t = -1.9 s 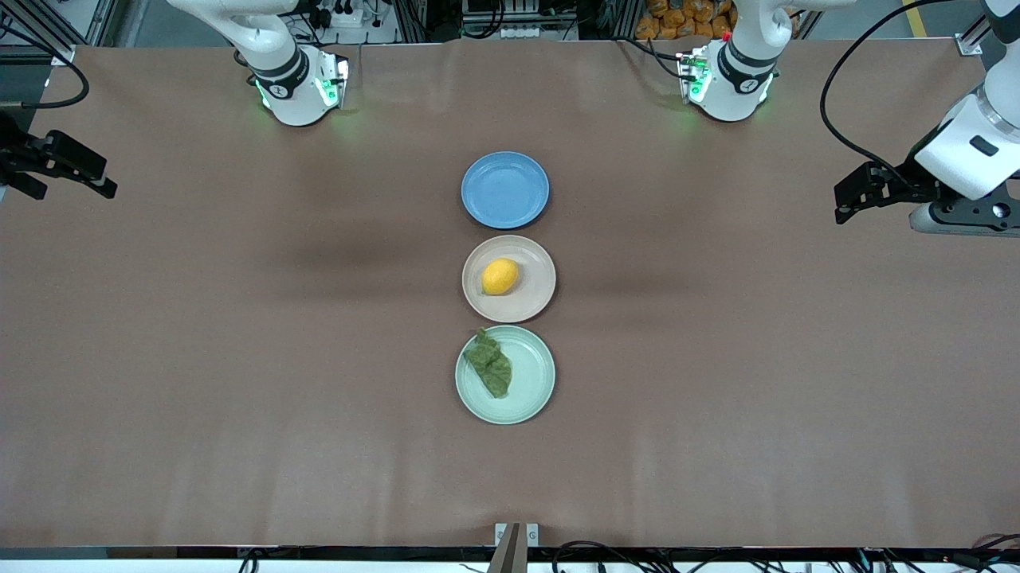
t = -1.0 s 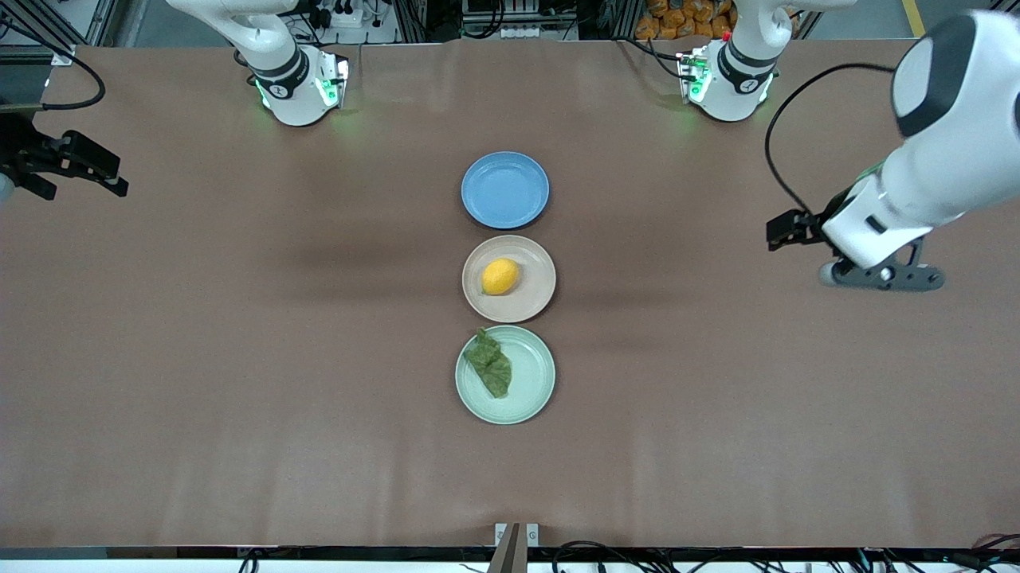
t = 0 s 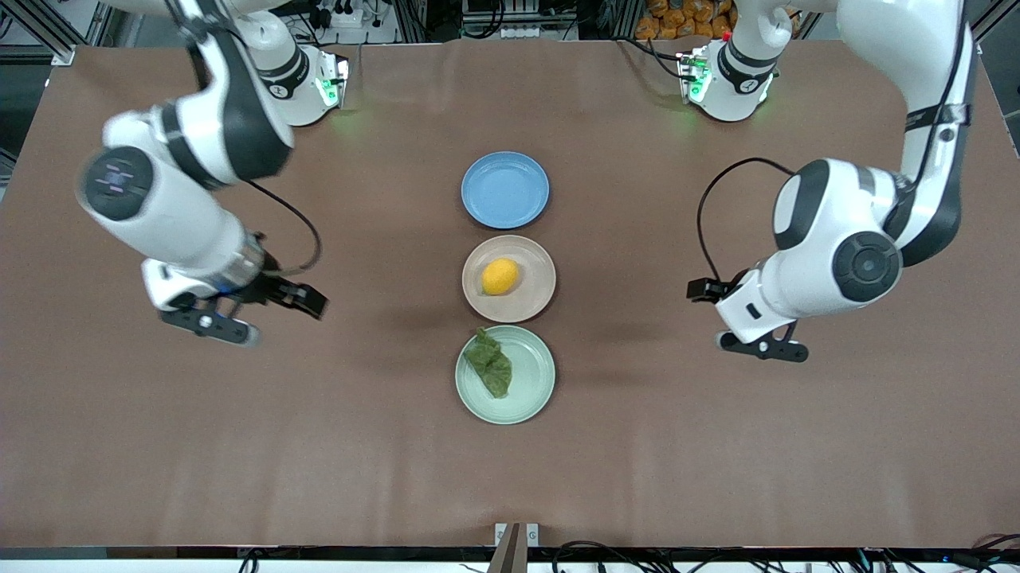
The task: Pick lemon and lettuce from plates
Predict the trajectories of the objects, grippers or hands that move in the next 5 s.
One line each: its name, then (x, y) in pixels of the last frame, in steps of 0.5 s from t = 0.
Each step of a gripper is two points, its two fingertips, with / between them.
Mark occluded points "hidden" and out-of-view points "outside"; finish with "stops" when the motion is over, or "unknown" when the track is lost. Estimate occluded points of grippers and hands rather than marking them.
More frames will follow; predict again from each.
green lettuce leaf: (489, 363) (489, 363) (489, 363) (489, 363) (491, 363) (492, 363) (492, 367) (481, 369) (424, 342) (352, 313) (270, 285)
robot's left gripper: (696, 297)/(745, 305) (682, 311)/(729, 319) (681, 313)/(728, 320) (670, 284)/(713, 292) (666, 277)/(708, 285) (661, 276)/(703, 283) (642, 274)/(684, 281) (607, 268)/(649, 271) (576, 263)/(618, 264) (530, 269)/(572, 269) (494, 256)/(535, 258)
robot's right gripper: (264, 299)/(314, 312) (395, 343)/(427, 370) (443, 359)/(453, 391) (466, 352)/(464, 386) (487, 340)/(484, 374) (487, 345)/(485, 372) (485, 361)/(485, 364) (474, 359)/(474, 361) (425, 343)/(425, 345) (336, 290)/(337, 293) (254, 269)/(256, 271)

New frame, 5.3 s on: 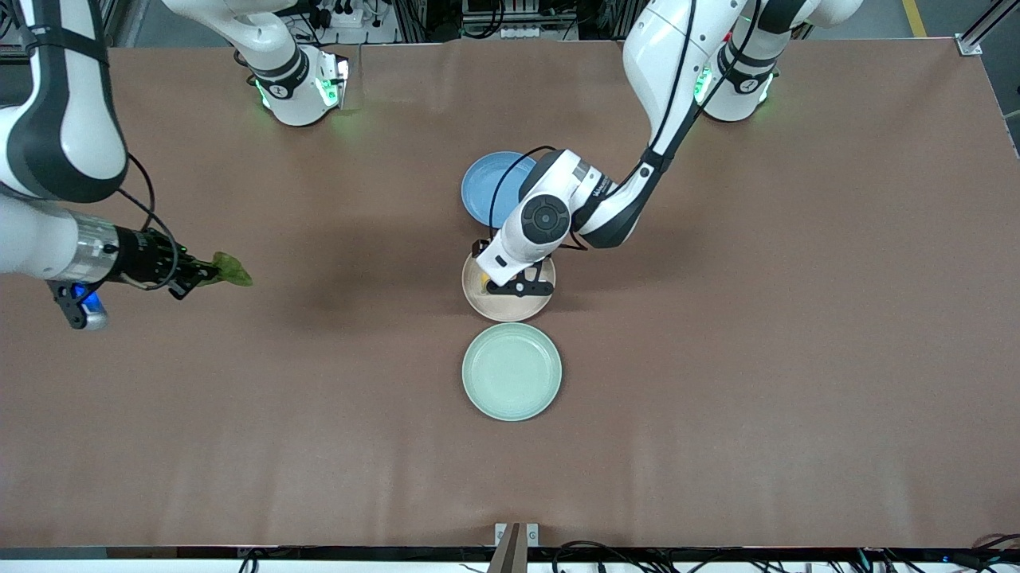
yellow lemon: (500, 277) (500, 277) (500, 277) (500, 277) hidden (667, 287) (718, 307) (729, 325) (724, 337) stops
green lettuce leaf: (228, 271) (234, 276) (239, 282) (244, 285) (254, 286) (266, 297) (270, 303) stops
robot's left gripper: (483, 256)/(524, 257) (478, 271)/(517, 272) (478, 274)/(511, 273) (476, 278)/(510, 276) (547, 286)/(585, 278) (648, 291)/(688, 284) (707, 313)/(745, 310) (709, 320)/(753, 320) (709, 320)/(754, 321) (710, 323)/(756, 324) (735, 314)/(786, 314)
robot's right gripper: (213, 270)/(214, 272) (215, 283)/(216, 285) (224, 282)/(225, 284) (230, 287)/(231, 289) (240, 288)/(241, 290) (249, 299)/(250, 301) (247, 297)/(262, 306) (208, 285)/(245, 307) (179, 275)/(221, 298) (119, 243)/(174, 254) (62, 221)/(125, 225)

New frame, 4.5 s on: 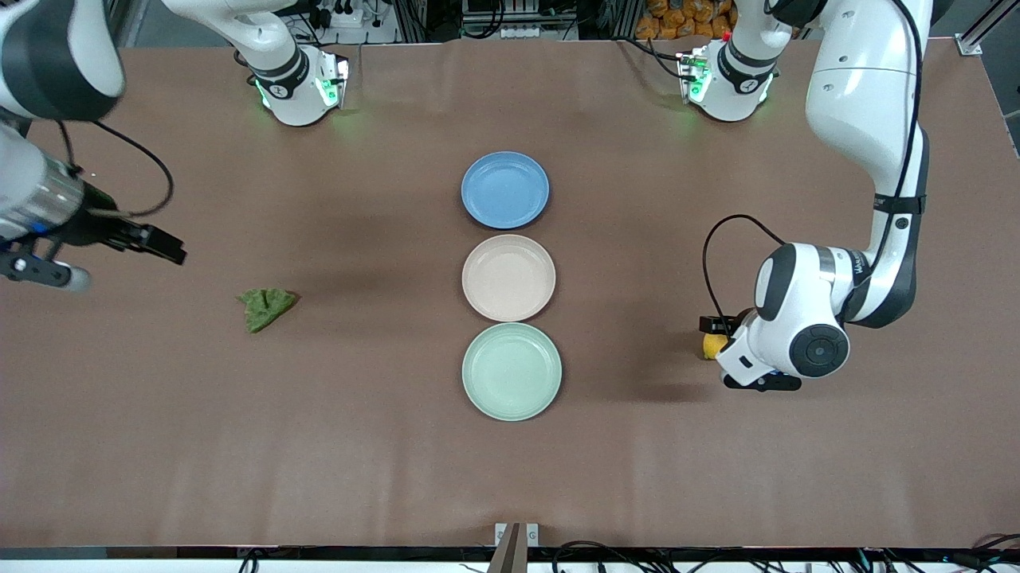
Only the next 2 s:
robot's left gripper: (710, 323)/(756, 324) (730, 316)/(780, 317) (815, 268)/(873, 264) (873, 235)/(938, 232) (839, 219)/(908, 228)
robot's right gripper: (127, 246)/(181, 258) (64, 222)/(127, 226) (60, 211)/(126, 212) (62, 198)/(131, 196) (65, 200)/(134, 191)

